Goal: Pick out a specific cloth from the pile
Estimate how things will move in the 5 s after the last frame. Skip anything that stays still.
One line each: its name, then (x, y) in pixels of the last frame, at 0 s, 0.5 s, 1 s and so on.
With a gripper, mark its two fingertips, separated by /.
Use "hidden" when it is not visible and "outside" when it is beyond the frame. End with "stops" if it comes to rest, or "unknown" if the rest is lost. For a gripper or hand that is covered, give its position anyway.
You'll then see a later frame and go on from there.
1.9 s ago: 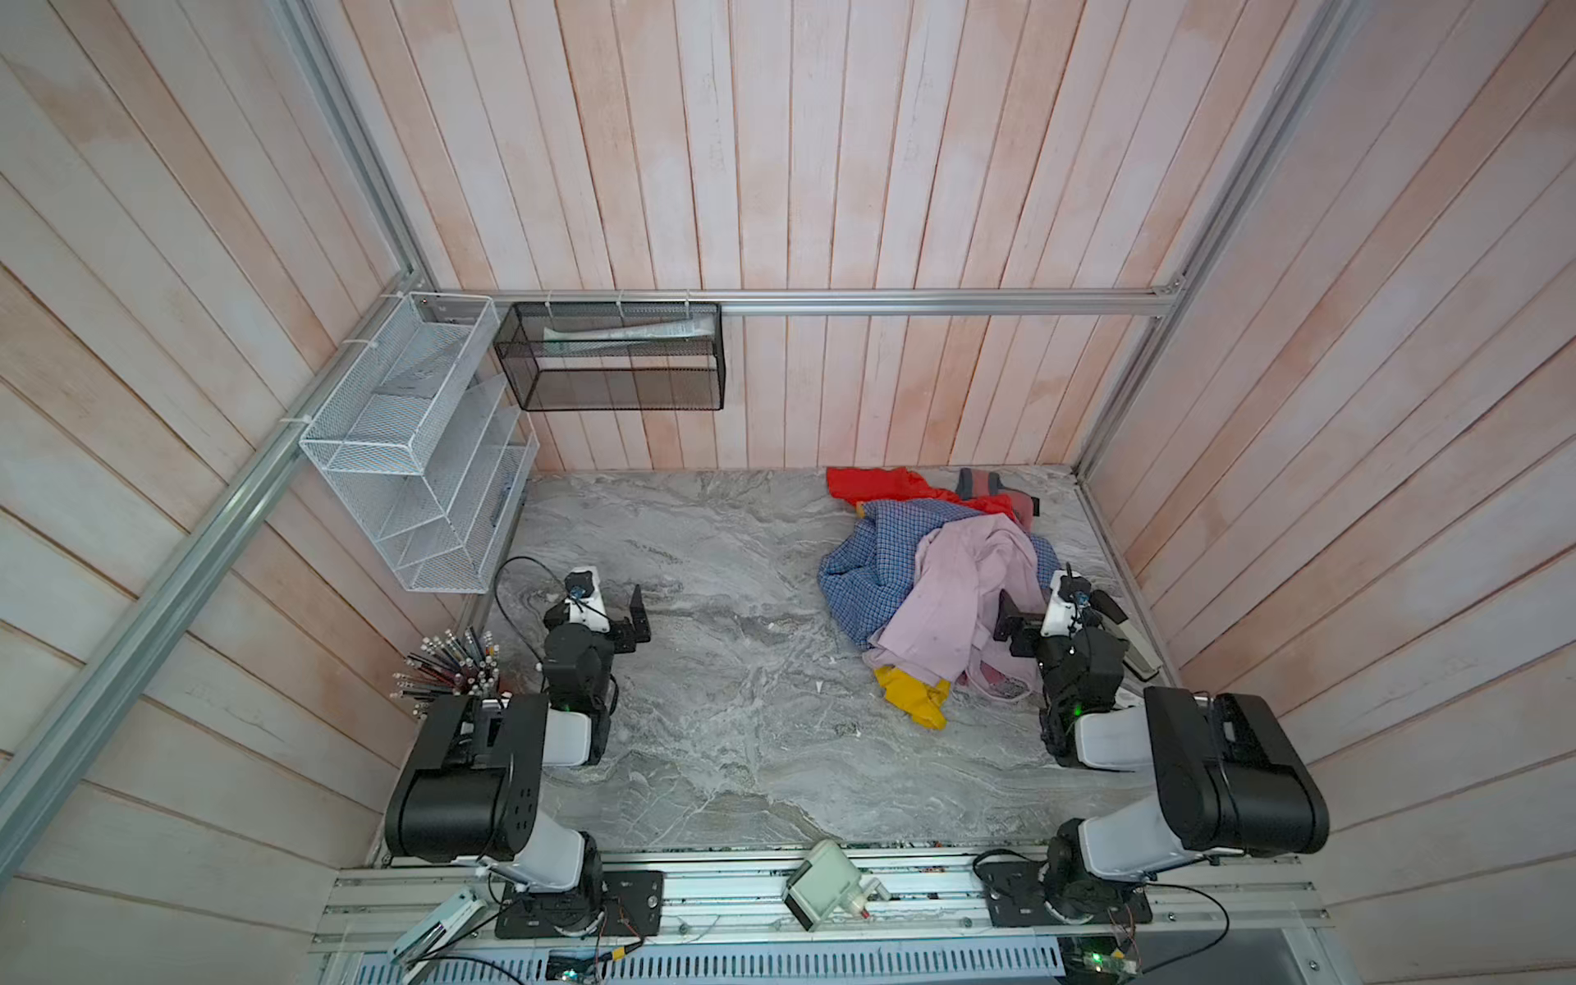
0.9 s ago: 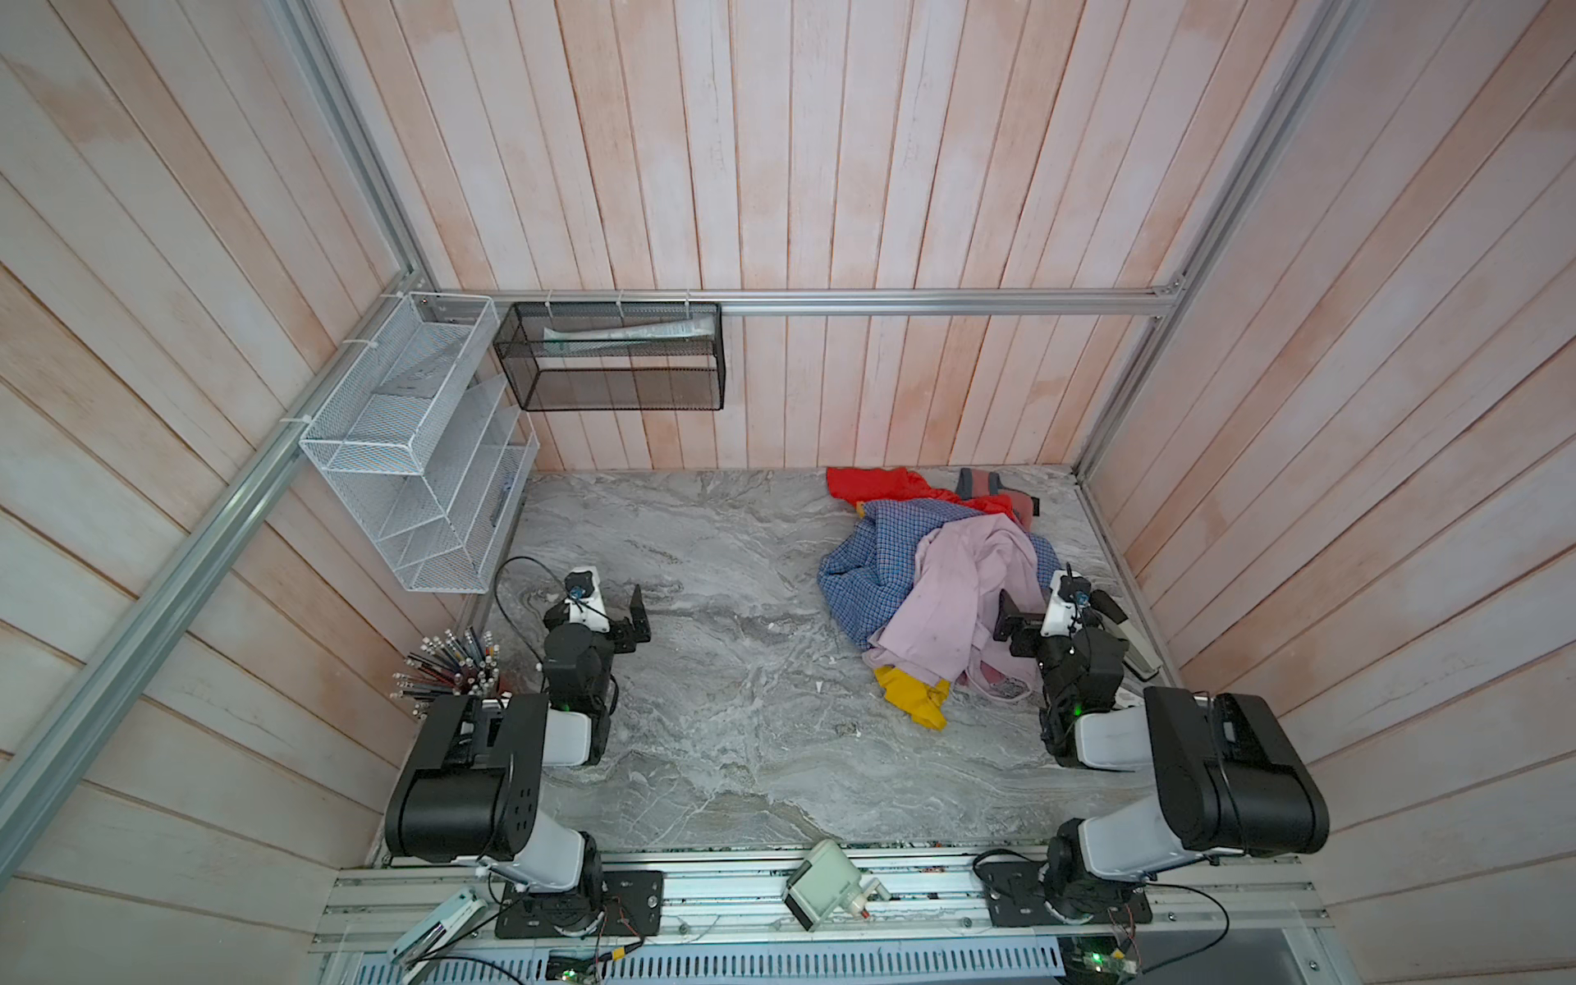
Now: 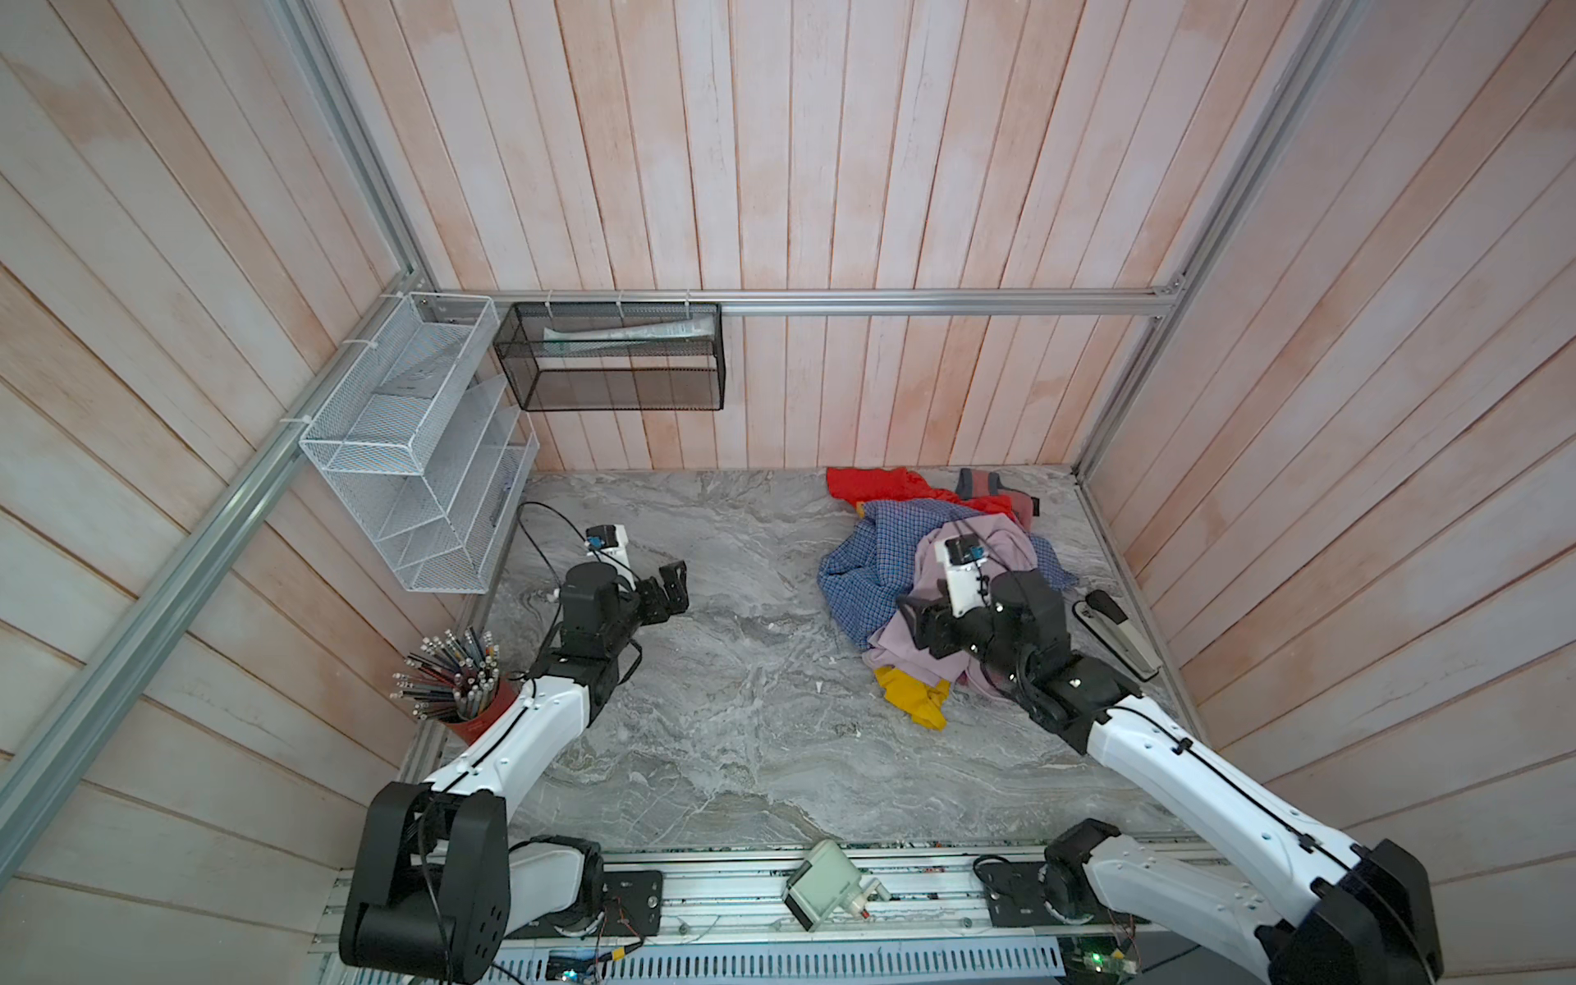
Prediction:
yellow cloth: (914, 689) hidden hidden hidden hidden (886, 643) (893, 627) (901, 606) (897, 597) (901, 594) (884, 623)
pink cloth: (963, 606) (968, 603) (968, 603) (968, 601) (971, 599) (976, 594) (981, 586) (983, 585) (971, 637) stops
blue checked cloth: (891, 564) (891, 564) (891, 564) (891, 564) (891, 562) (890, 557) (889, 549) (889, 536) (884, 530) (884, 529) (889, 544)
robot's left gripper: (629, 575)/(683, 565) (628, 581)/(682, 570) (628, 584)/(682, 573) (625, 585)/(680, 574) (620, 592)/(675, 580) (617, 596)/(673, 583) (617, 598)/(673, 585) (620, 601)/(676, 588) (624, 601)/(679, 590) (630, 602)/(684, 592) (640, 604)/(694, 595)
robot's right gripper: (898, 595)/(935, 582) (863, 697)/(910, 678) (889, 717)/(922, 709) (885, 698)/(916, 690) (899, 682)/(909, 680) (896, 646)/(900, 646) (918, 597)/(921, 597) (919, 546)/(922, 546) (935, 504)/(938, 504) (955, 496)/(959, 496) (919, 527)/(922, 527)

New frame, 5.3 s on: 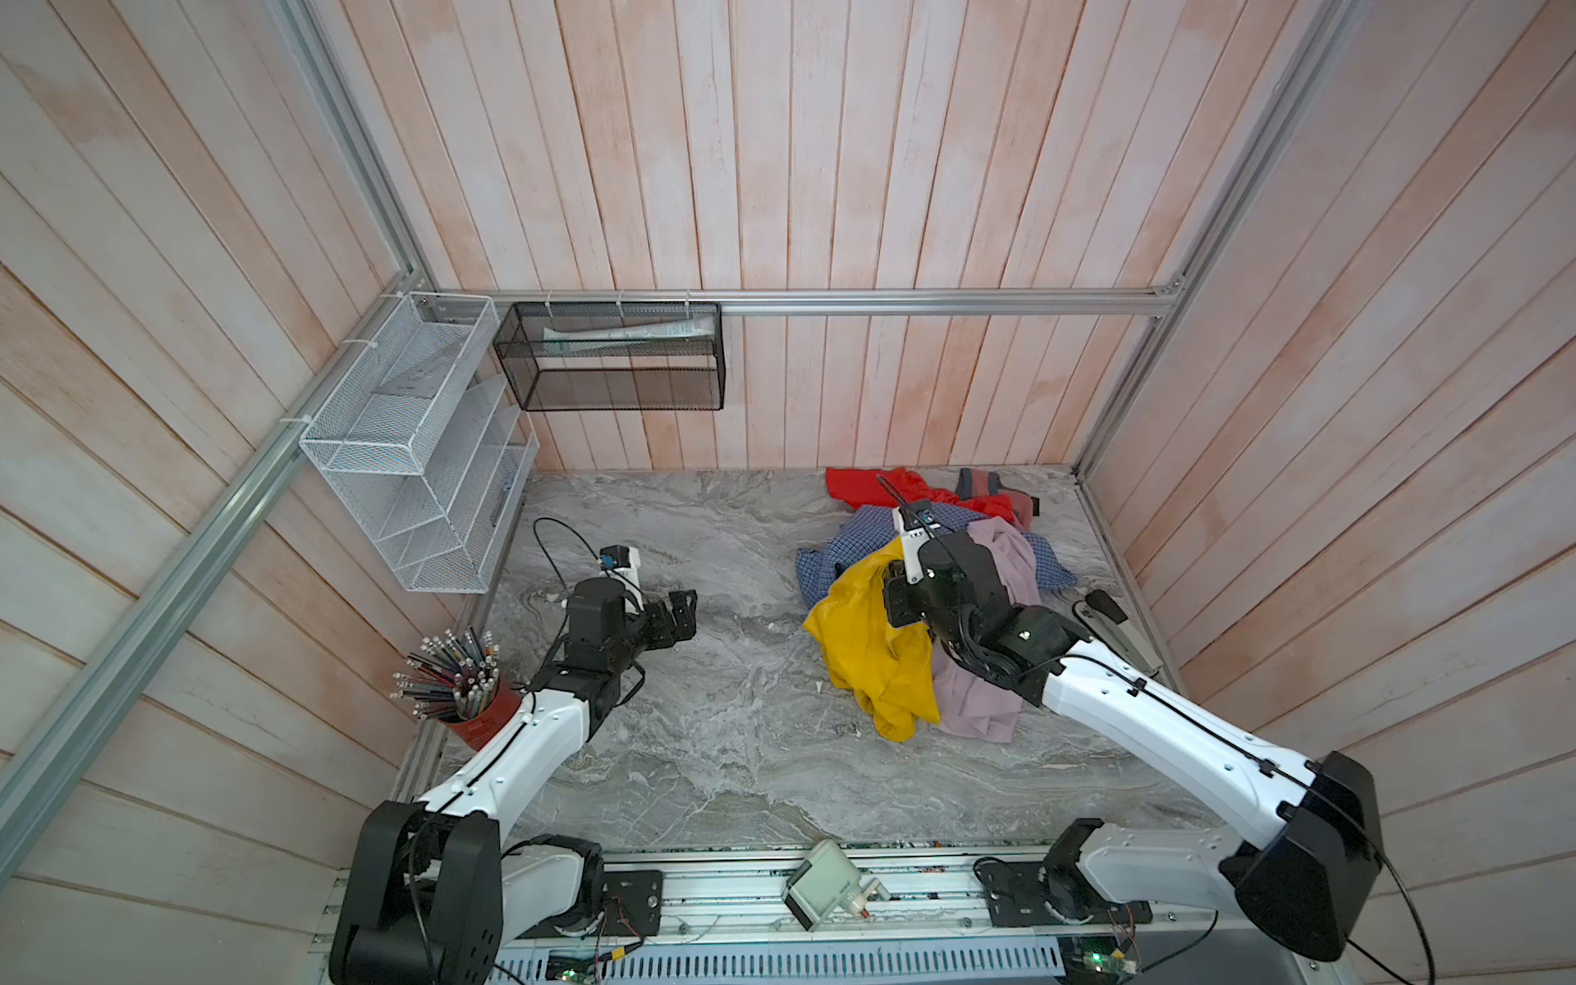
yellow cloth: (874, 640) (855, 697) (853, 720) (845, 722) (853, 696) (870, 645) (894, 567) (899, 519) (837, 499) (748, 530) (696, 602)
robot's left gripper: (641, 604)/(695, 595) (644, 603)/(698, 595) (649, 603)/(703, 596) (649, 603)/(703, 595) (645, 603)/(699, 596) (645, 604)/(699, 596) (645, 604)/(699, 596) (645, 604)/(699, 596) (644, 601)/(698, 593) (613, 590)/(670, 574) (566, 606)/(625, 579)
robot's right gripper: (889, 562)/(891, 561) (861, 654)/(863, 653) (860, 695)/(881, 689) (853, 688)/(895, 685) (874, 680)/(876, 680) (895, 614)/(898, 614) (934, 538)/(937, 538) (946, 502)/(951, 502) (890, 471)/(894, 470) (770, 506)/(773, 504) (700, 575)/(702, 574)

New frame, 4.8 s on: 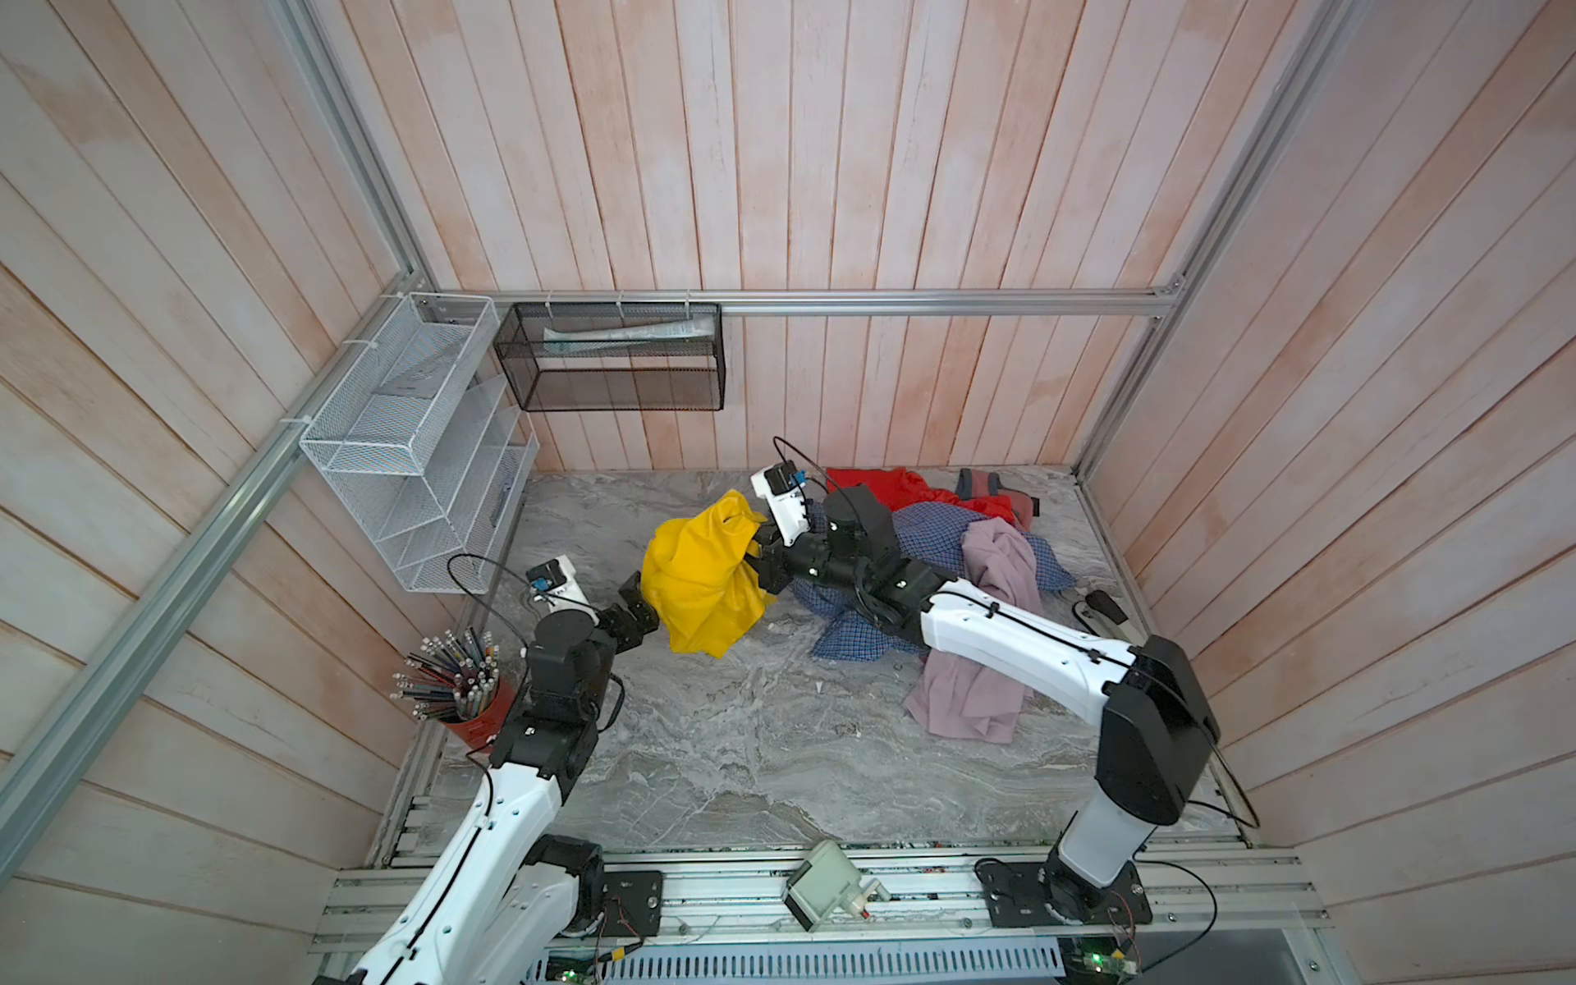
yellow cloth: (707, 574) (684, 634) (687, 647) (692, 648) (692, 648) (692, 650) (694, 657) (689, 657) (689, 648) (677, 593) (646, 547)
robot's left gripper: (580, 600)/(639, 576) (562, 609)/(622, 581) (580, 617)/(639, 591) (601, 608)/(660, 586) (643, 593)/(702, 586) (665, 615)/(721, 618) (677, 620)/(731, 631) (687, 621)/(712, 627) (696, 618)/(705, 619) (679, 562)/(689, 563) (636, 519)/(647, 518)
robot's right gripper: (727, 540)/(729, 538) (689, 598)/(691, 597) (685, 607)/(688, 606) (689, 607)/(727, 590) (747, 546)/(789, 530) (826, 537)/(874, 527) (860, 534)/(912, 527) (874, 530)/(927, 525) stops

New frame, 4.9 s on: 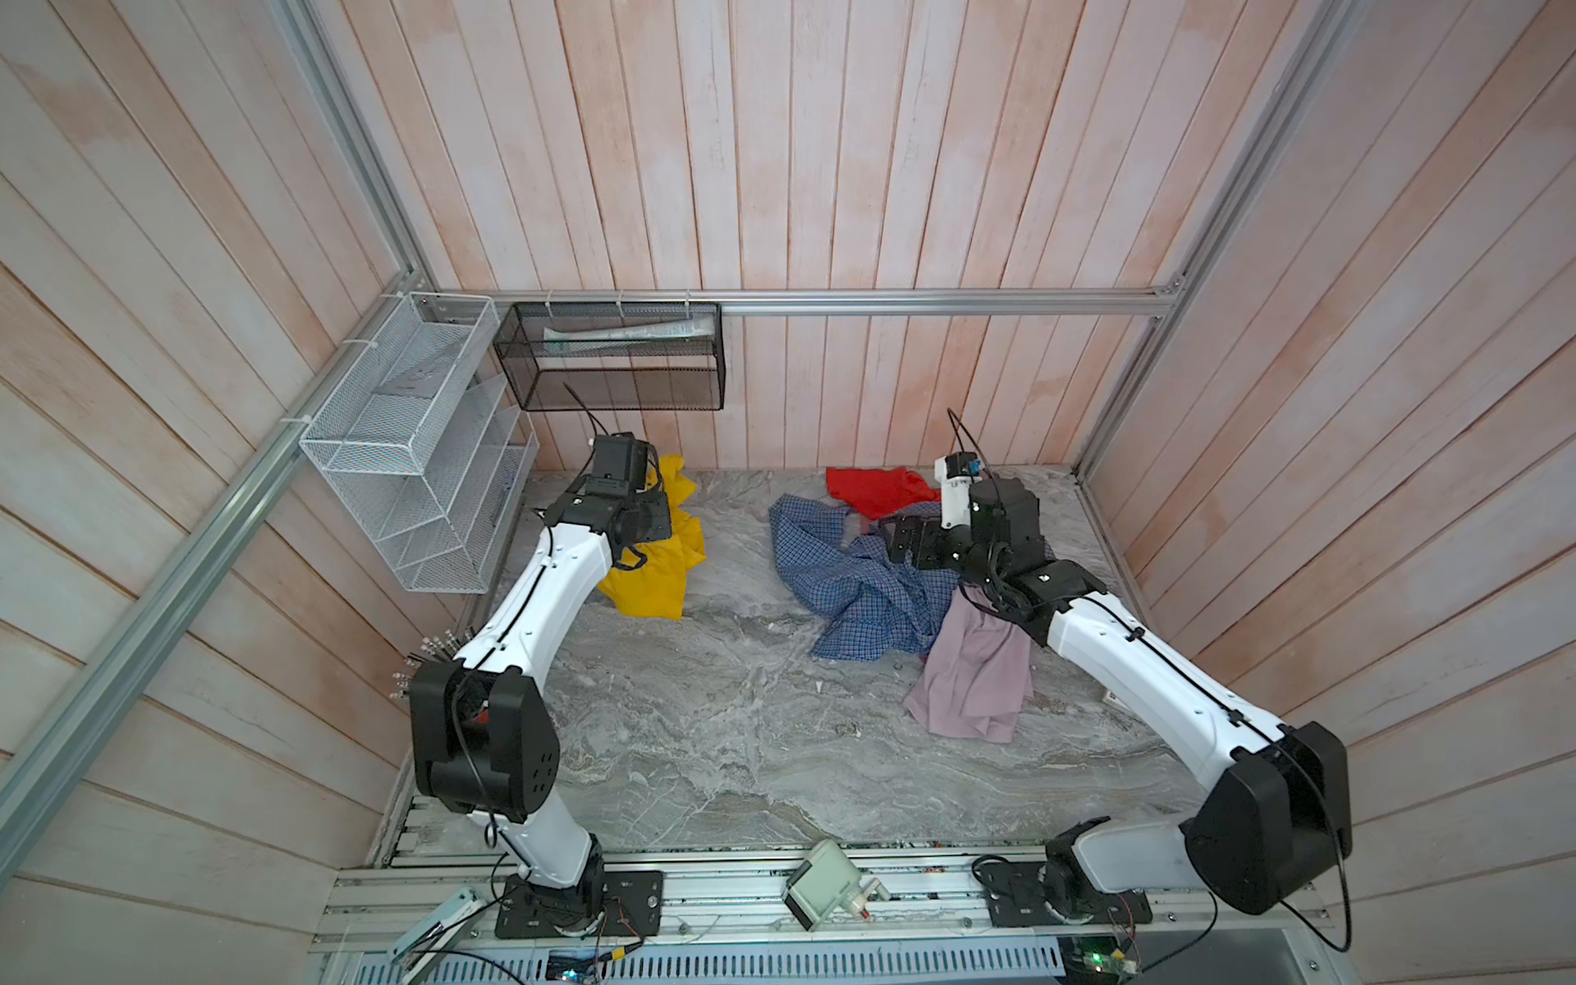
robot's left gripper: (639, 518)/(650, 517) (636, 535)/(645, 536) (640, 496)/(649, 499) (665, 532)/(673, 537) (643, 520)/(686, 542) (622, 481)/(678, 499) (612, 510)/(673, 520) (573, 577)/(637, 569) (549, 604)/(613, 583) (539, 628)/(602, 604) (543, 615)/(604, 596)
robot's right gripper: (880, 520)/(932, 518) (886, 521)/(938, 519) (887, 523)/(938, 522) (887, 525)/(939, 525) (896, 529)/(948, 528) (959, 546)/(1016, 541) (1014, 580)/(1076, 581) (1026, 612)/(1088, 618) (1027, 603)/(1083, 613) (1014, 588)/(1072, 594) (1013, 589)/(1071, 595)

